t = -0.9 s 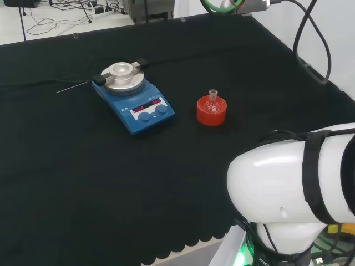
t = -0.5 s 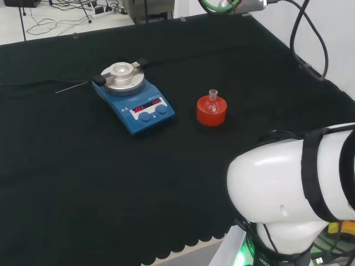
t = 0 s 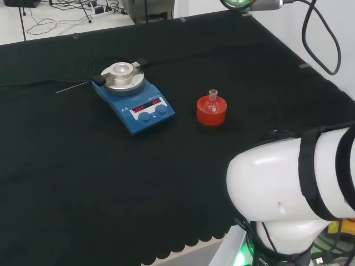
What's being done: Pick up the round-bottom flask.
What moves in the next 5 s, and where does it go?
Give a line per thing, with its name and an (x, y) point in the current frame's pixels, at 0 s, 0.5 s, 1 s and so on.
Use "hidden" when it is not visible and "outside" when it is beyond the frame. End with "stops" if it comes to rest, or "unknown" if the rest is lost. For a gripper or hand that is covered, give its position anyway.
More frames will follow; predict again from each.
robot's hand: outside outside (212, 19) (214, 57) (213, 80) (211, 89) (213, 91) (217, 93) (214, 94) stops

